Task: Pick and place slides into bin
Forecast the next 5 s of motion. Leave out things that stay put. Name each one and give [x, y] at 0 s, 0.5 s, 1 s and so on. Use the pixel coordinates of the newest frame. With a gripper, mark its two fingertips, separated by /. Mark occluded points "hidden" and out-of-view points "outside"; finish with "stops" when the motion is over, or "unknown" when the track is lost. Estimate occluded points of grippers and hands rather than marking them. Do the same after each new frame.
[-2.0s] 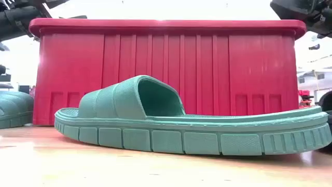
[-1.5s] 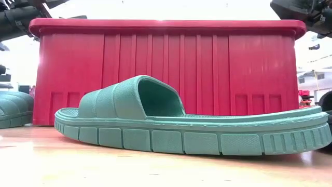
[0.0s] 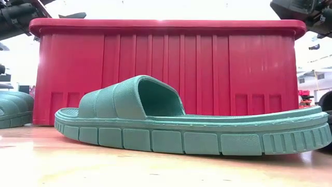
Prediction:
right gripper: [275, 32]/[276, 33] [275, 31]/[276, 32] [276, 27]/[279, 28] [279, 22]/[282, 23] outside outside outside outside outside outside outside

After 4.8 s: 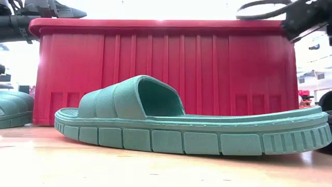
black slide sandal: [328, 121] [329, 121] [329, 120] [323, 86] hidden [178, 2] hidden hidden hidden hidden hidden
right gripper: outside outside [331, 96]/[331, 102] [331, 91]/[331, 96] outside outside [196, 42]/[199, 43] [200, 50]/[203, 51] [207, 64]/[210, 65] [211, 77]/[217, 78] [208, 73]/[218, 74]

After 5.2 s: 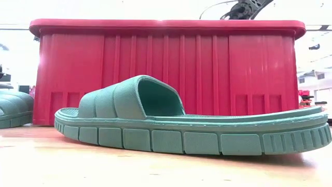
teal slide sandal: [191, 123] [191, 123] [191, 123] [191, 123] [191, 123] [191, 123] [183, 122] [144, 121] [123, 103] hidden hidden
right gripper: [205, 68]/[218, 69] [194, 46]/[207, 48] outside outside outside outside [120, 69]/[160, 90] [108, 86]/[132, 100] [115, 65]/[121, 68] outside outside

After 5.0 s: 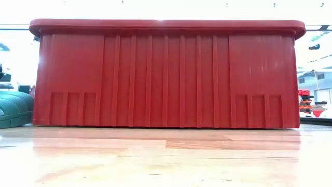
left gripper: outside outside outside outside outside outside outside outside outside [7, 67]/[4, 67] [22, 69]/[18, 70]
right gripper: outside [167, 47]/[170, 48] [157, 73]/[161, 74] [152, 83]/[160, 84] [145, 81]/[163, 83] [153, 44]/[174, 46] [168, 17]/[197, 15] [176, 4]/[180, 8] [179, 14]/[183, 16] [180, 15]/[184, 18] [184, 17]/[188, 19]

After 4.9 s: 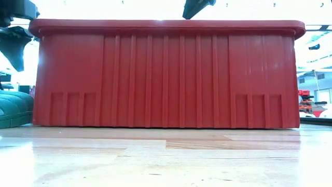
teal slide sandal: [11, 110] [11, 110] [11, 111] [11, 112] [10, 114] [7, 115] [6, 114] [6, 115] [4, 115] [3, 112] [2, 103]
left gripper: [23, 71]/[19, 71] [20, 64]/[17, 65] [17, 74]/[13, 75] [15, 88]/[10, 89] [9, 100]/[5, 101] [0, 101]/[0, 103] outside [1, 95]/[0, 95] outside outside outside

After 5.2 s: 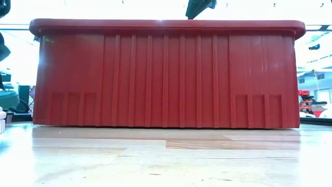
teal slide sandal: [3, 99] [3, 60] hidden hidden hidden hidden hidden hidden hidden hidden hidden

